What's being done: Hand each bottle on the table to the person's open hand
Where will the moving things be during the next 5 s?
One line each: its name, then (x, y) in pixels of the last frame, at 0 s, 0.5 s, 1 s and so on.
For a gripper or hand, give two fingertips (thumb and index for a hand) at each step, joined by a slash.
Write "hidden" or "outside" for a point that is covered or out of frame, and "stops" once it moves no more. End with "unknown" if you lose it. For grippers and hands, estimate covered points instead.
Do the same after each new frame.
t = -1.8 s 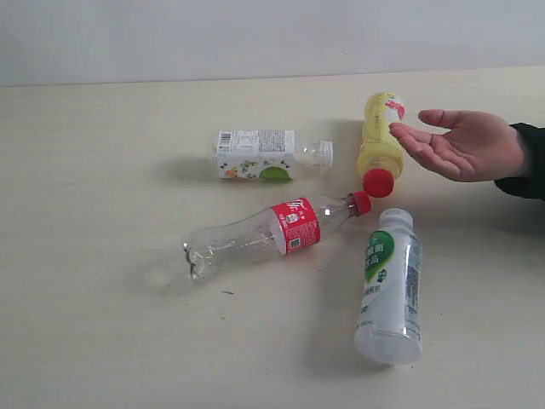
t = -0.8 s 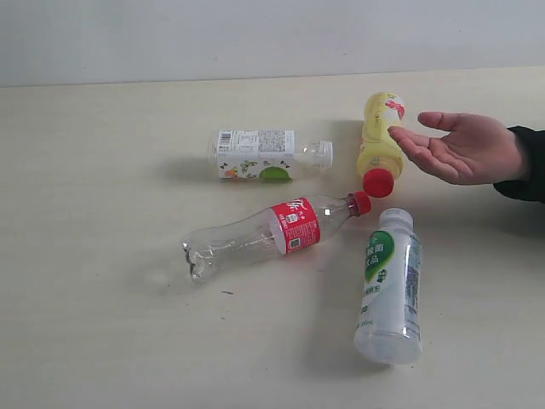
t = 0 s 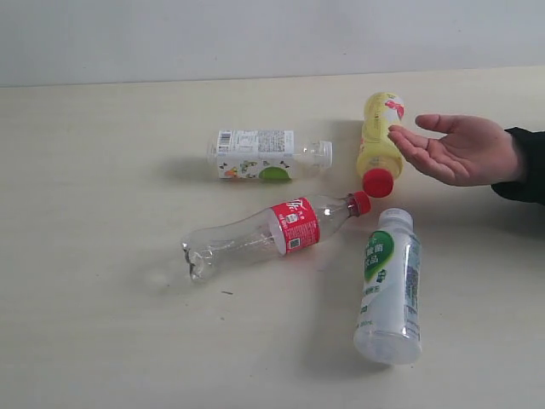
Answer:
clear cola bottle with red label: (274, 233) (274, 233) (274, 233) (274, 233) (274, 233) (274, 233) (270, 233) (295, 214) (398, 141) (454, 121) (439, 153)
person's hand: (416, 120)/(390, 128) (417, 129)/(389, 131) (416, 128)/(387, 131) (416, 130)/(388, 134) (415, 133)/(385, 139) (413, 136)/(382, 144) (412, 136)/(382, 144) (411, 137)/(383, 146) stops
robot's left gripper: outside (136, 136)/(138, 138) (236, 171)/(255, 222) (257, 199)/(273, 260) (262, 214)/(279, 273) (263, 217)/(280, 273) (264, 230)/(274, 264) (242, 202)/(261, 238) (405, 133)/(469, 151) (483, 127)/(543, 111) (445, 175)/(494, 161)

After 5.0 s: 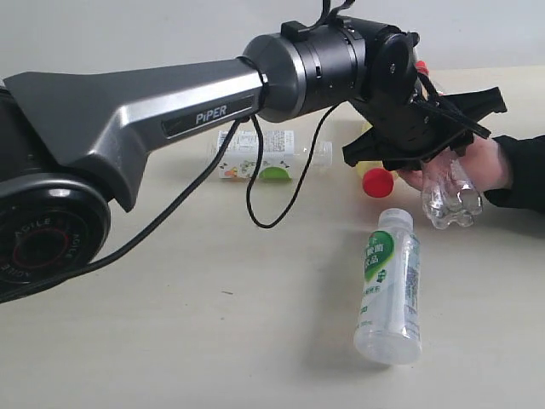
clear cola bottle with red label: (439, 153) (438, 153) (438, 154) (471, 129) hidden hidden hidden hidden hidden hidden hidden
person's hand: (411, 139)/(382, 149) (411, 139)/(383, 151) (413, 139)/(385, 153) (469, 107)/(429, 112) outside outside outside (422, 114)/(396, 128) (419, 116)/(392, 129) (418, 113)/(389, 129) (417, 113)/(388, 129)
robot's left gripper: (445, 175)/(494, 161) (438, 177)/(504, 155) (425, 179)/(512, 156) (392, 132)/(487, 126) (390, 126)/(430, 135) (348, 194)/(349, 194) (378, 252)/(379, 253) (393, 242)/(394, 242) (377, 228)/(458, 264) (371, 267)/(449, 309) (375, 291)/(431, 323)

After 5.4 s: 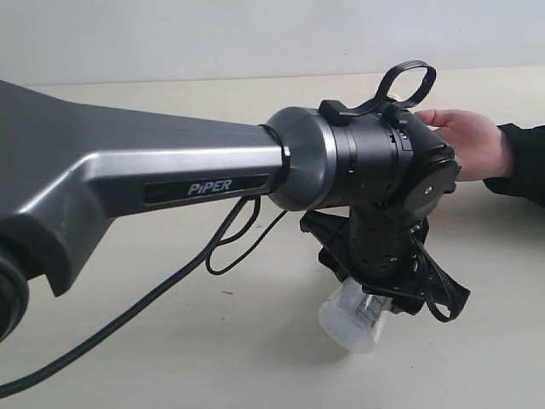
white bottle with green label: (376, 281) (386, 259) (425, 192) (464, 105) (452, 111) (454, 136) (454, 139) (454, 142) (502, 153) hidden hidden
person's hand: (415, 115)/(387, 130) (414, 118)/(386, 131) (414, 121)/(384, 132) (413, 123)/(382, 133) (414, 124)/(384, 135) (420, 124)/(391, 138) (427, 118)/(398, 133) (434, 112)/(406, 127) (502, 115)/(443, 136) outside outside
robot's left gripper: (362, 294)/(416, 329) (362, 292)/(413, 329) (397, 213)/(467, 244) (468, 79)/outside (460, 144)/(522, 128) (459, 166)/(517, 149) (444, 170)/(531, 144) (421, 143)/(518, 131) (389, 154)/(426, 169) (356, 204)/(356, 204) (249, 252)/(250, 252)

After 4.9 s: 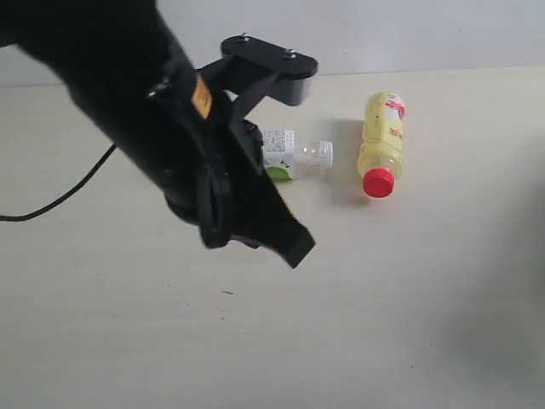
clear square bottle with white label: (267, 155) (267, 155) (267, 155) (267, 155) (267, 155) (267, 155) (267, 155) (267, 153) (264, 147) (291, 125) (363, 120)
person's hand: outside outside outside (424, 140)/(409, 141) (423, 140)/(410, 146) (423, 142)/(410, 151) (422, 143)/(409, 154) (420, 143)/(407, 153) (418, 147)/(403, 158) (415, 154)/(393, 163) (414, 154)/(382, 165)
robot's left gripper: (265, 245)/(266, 246) (281, 221)/(281, 222) (305, 191)/(305, 192) (263, 91)/(263, 92) (255, 72)/(256, 73) (264, 93)/(270, 138) (270, 120)/(274, 166) (271, 135)/(274, 177) (261, 151)/(268, 183) (271, 99)/(297, 129) (351, 110)/(402, 141)

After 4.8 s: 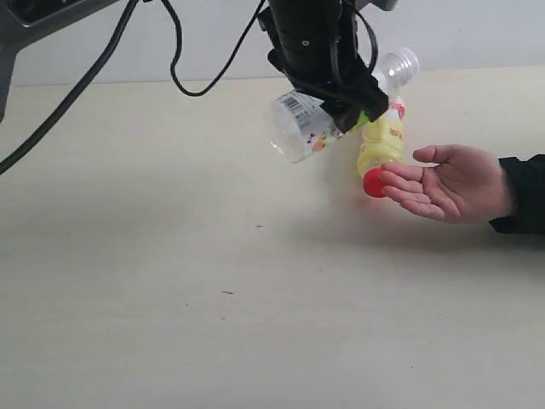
clear square bottle with white label: (340, 107) (398, 139) (443, 151) (478, 135) (455, 167) (455, 160) (456, 156) hidden hidden hidden hidden
person's hand: (414, 154)/(382, 165) (414, 154)/(382, 165) (414, 154)/(383, 165) (414, 154)/(383, 165) (414, 154)/(383, 167) (416, 151)/(383, 166) (417, 149)/(382, 165) outside outside (530, 65)/(502, 87) (466, 111)/(440, 128)
robot's left gripper: (325, 98)/(364, 133) (392, 142)/(462, 167) (432, 163)/(519, 169) (463, 165)/(540, 150) (455, 193)/(520, 175) (443, 196)/(543, 170) (451, 112)/outside (413, 106)/(414, 106) (256, 200)/(257, 201) (127, 241)/(128, 242) (123, 247)/(124, 248)

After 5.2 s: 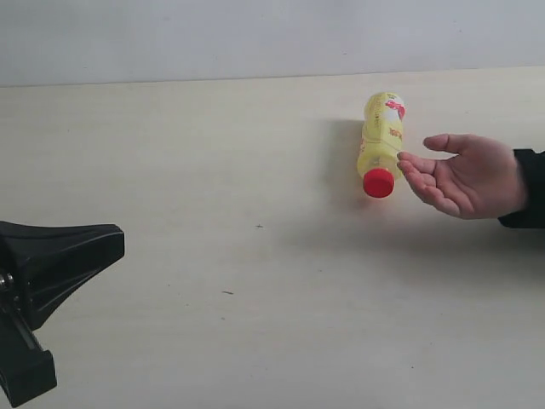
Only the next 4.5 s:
yellow bottle with red cap: (381, 143) (381, 143) (381, 143) (381, 143) (381, 143) (381, 143) (381, 143) (383, 143) (385, 133) (369, 92)
person's hand: (424, 142)/(399, 155) (418, 146)/(393, 163) (421, 144)/(391, 164) (418, 146)/(387, 166) (420, 146)/(387, 162) (419, 147)/(386, 163) (419, 148)/(386, 166) stops
robot's right gripper: outside outside outside outside (432, 8)/(432, 9) (407, 80)/(410, 81) (366, 117)/(423, 121) (363, 137)/(417, 141) (364, 143)/(407, 148) (349, 56)/(395, 64)

